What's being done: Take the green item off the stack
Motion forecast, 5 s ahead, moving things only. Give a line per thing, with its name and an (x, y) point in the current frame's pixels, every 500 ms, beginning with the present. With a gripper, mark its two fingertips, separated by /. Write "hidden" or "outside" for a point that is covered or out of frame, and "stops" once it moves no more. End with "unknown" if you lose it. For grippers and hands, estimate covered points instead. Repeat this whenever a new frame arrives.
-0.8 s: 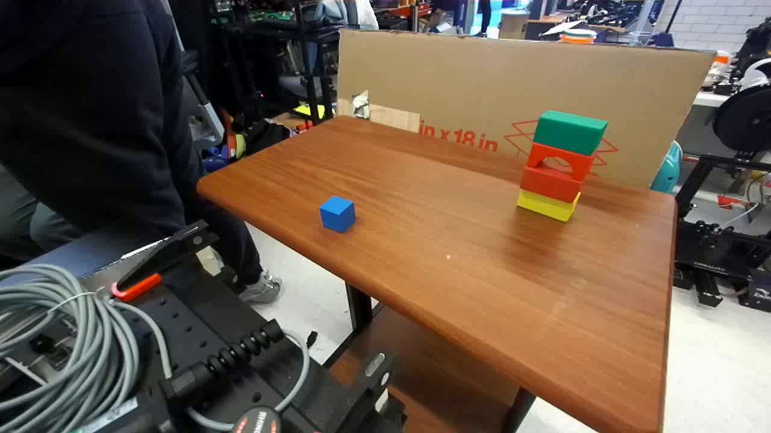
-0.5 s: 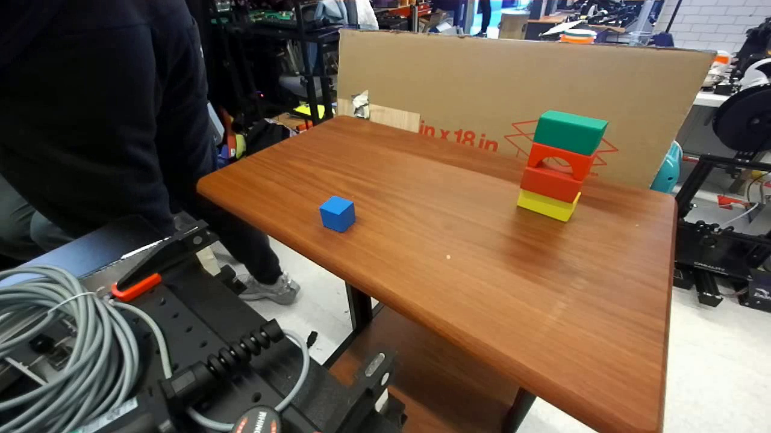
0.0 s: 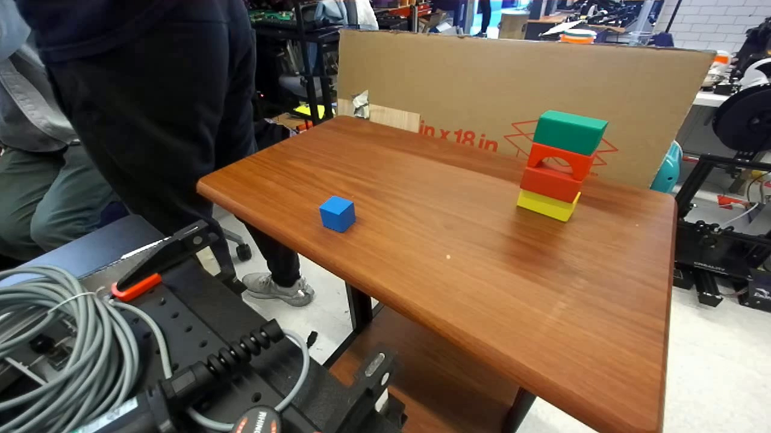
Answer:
green rectangular block: (570, 132) (570, 132) (570, 132) (570, 132) (570, 132) (570, 132) (571, 124) (525, 112) (466, 114) (417, 137) (388, 174)
gripper: outside outside outside (652, 79)/(542, 78) (623, 125)/(529, 118) (604, 145)/(537, 138) (603, 139)/(541, 132) (566, 123)/(508, 117) (490, 123)/(441, 117) (439, 148)/(394, 142) (411, 184)/(371, 175)

